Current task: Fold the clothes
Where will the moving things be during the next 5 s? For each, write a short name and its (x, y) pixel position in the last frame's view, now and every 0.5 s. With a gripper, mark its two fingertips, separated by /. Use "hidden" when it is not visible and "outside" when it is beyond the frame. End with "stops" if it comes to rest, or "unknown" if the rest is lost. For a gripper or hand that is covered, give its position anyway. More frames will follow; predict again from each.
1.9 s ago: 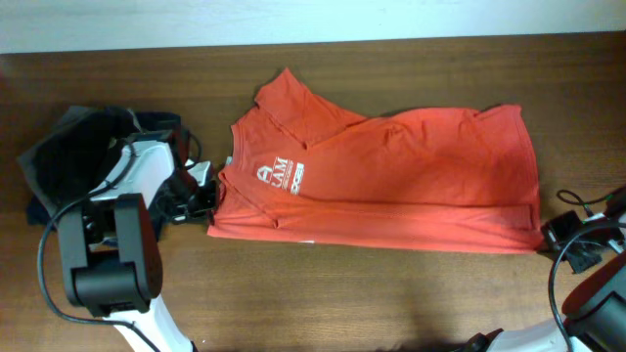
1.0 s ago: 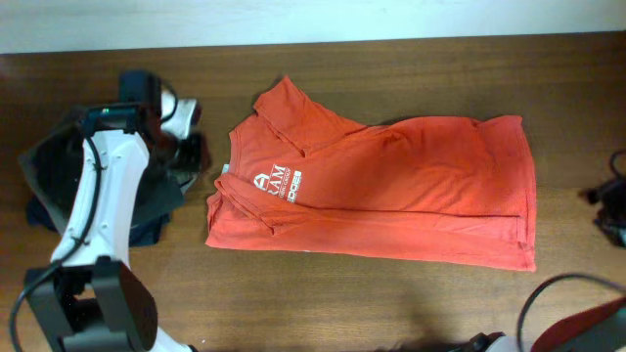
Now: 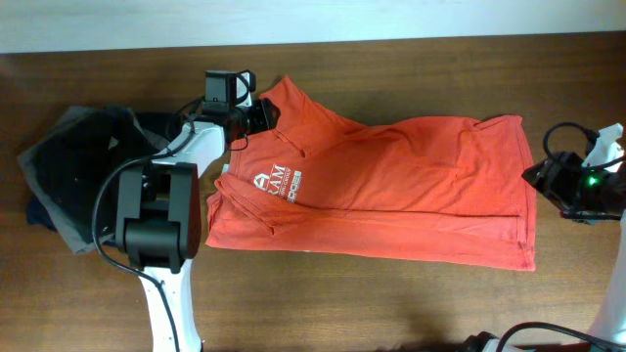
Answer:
robot's left gripper: (262, 116)/(280, 111) (270, 114)/(277, 112) (270, 108)/(278, 105) (273, 107)/(273, 107) (259, 104)/(259, 104) (262, 106)/(262, 106) (260, 96)/(260, 96) (263, 98)/(263, 98) (263, 98)/(263, 98) (262, 98)/(262, 98) (262, 107)/(262, 107)
robot's right gripper: (524, 174)/(544, 190) (524, 174)/(543, 190) (525, 175)/(543, 190) (525, 175)/(542, 189) (536, 158)/(551, 169) (531, 148)/(546, 161) (531, 121)/(546, 132) (498, 116)/(512, 124) (500, 116)/(513, 123) (511, 125)/(511, 126) (527, 106)/(528, 107)

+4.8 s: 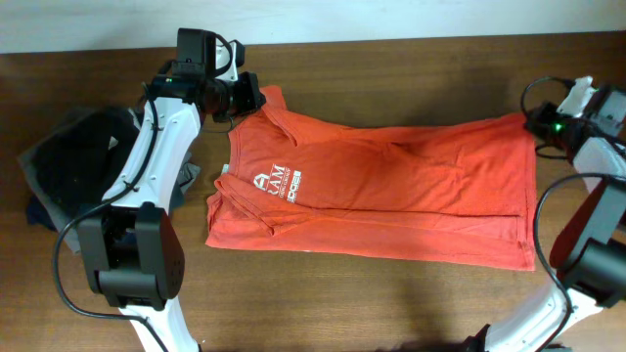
red t-shirt: (375, 188) (376, 193) (378, 198) (377, 202) stops
robot's left gripper: (262, 99)/(262, 99) (260, 132)/(260, 132) (242, 139)/(242, 139) (239, 154)/(239, 154) (226, 167)/(244, 162) (248, 164)/(266, 167) (270, 156)/(291, 165) stops
robot's right gripper: (527, 111)/(528, 111) (531, 121)/(532, 121) (540, 126)/(541, 126) (537, 133)/(538, 133) (530, 144)/(538, 150) (531, 140)/(545, 153) (519, 125)/(533, 134) (510, 134)/(520, 141) (509, 144)/(512, 147) (530, 148)/(530, 148) (551, 178)/(552, 178)

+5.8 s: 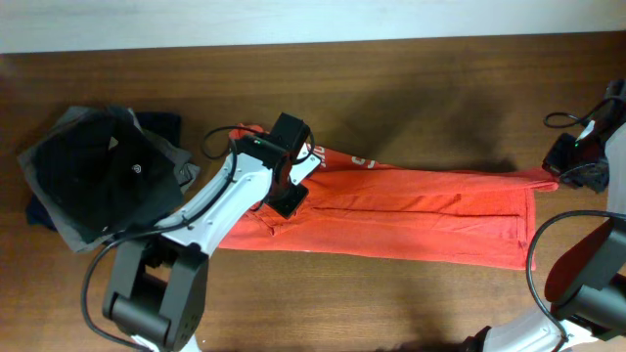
robot's left gripper: (275, 193)/(292, 206) (286, 201)/(299, 213) (287, 211)/(287, 211) (276, 216)/(276, 216) (264, 212)/(280, 227) (246, 146)/(273, 155) (231, 153)/(257, 154) (242, 185)/(254, 185) (243, 199)/(243, 199) (238, 199)/(239, 199) (222, 156)/(249, 157)
robot's right gripper: (557, 179)/(557, 179) (558, 176)/(558, 177) (558, 177)/(558, 177) (554, 195)/(554, 196) (546, 198)/(567, 209) (508, 172)/(525, 183) (509, 185)/(533, 203) stops

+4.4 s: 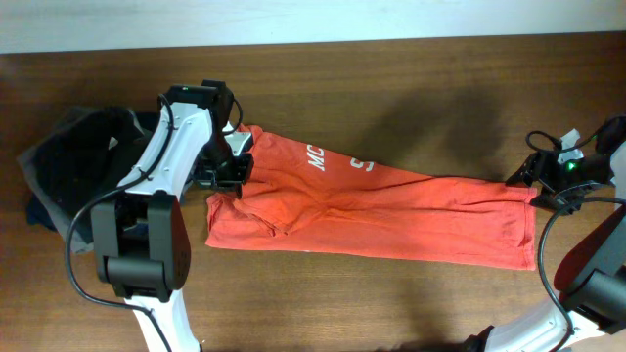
robot's left gripper: (240, 197)/(240, 197) (223, 167)/(250, 168) (231, 153)/(249, 154) (244, 156)/(260, 156) (251, 164)/(251, 164) (238, 159)/(255, 159) (248, 171)/(248, 171) (242, 150)/(242, 150) (245, 158)/(245, 158) (236, 144)/(254, 146) (253, 174)/(253, 174)

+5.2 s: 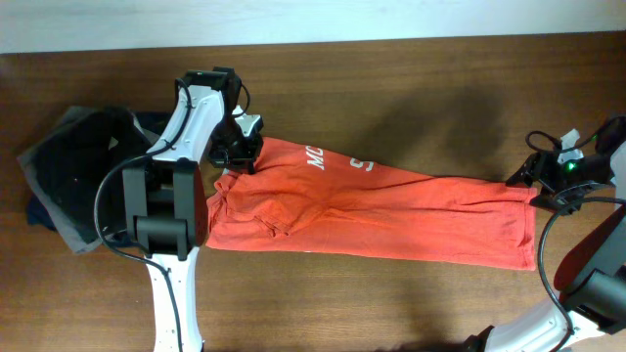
red t-shirt: (365, 207) (365, 207) (365, 207) (365, 207) (365, 207) (366, 208) (367, 208) (408, 205) (396, 204) (381, 203) (379, 203)
robot's left gripper: (253, 175)/(253, 175) (234, 170)/(252, 170) (217, 159)/(231, 158) (185, 133)/(212, 134) stops
robot's right gripper: (506, 183)/(529, 201) (506, 183)/(529, 201) (506, 184)/(529, 202) (543, 195)/(567, 223) (518, 213)/(542, 236) (512, 216)/(530, 232) (511, 226)/(512, 227) (574, 182)/(575, 182) (466, 177)/(467, 177) (398, 191)/(406, 190) (406, 186)/(411, 186)

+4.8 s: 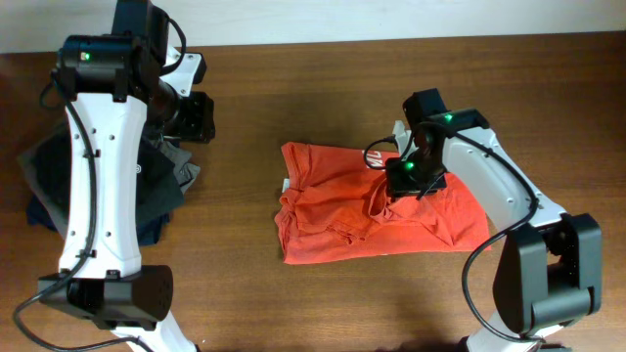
robot's left gripper: (182, 132)/(212, 134) (182, 130)/(213, 131) (181, 129)/(214, 131) (181, 129)/(214, 131) (181, 127)/(214, 128) (176, 117)/(221, 119) (228, 110)/(261, 113) (263, 170)/(298, 164) (264, 204)/(295, 196) (251, 196)/(287, 199) (279, 197)/(311, 195)
robot's right gripper: (388, 193)/(404, 192) (441, 188)/(441, 188) (398, 228)/(398, 228) (416, 194)/(416, 194) (408, 178)/(408, 178) (391, 141)/(391, 141) (457, 158)/(461, 159) (456, 192)/(474, 196) stops

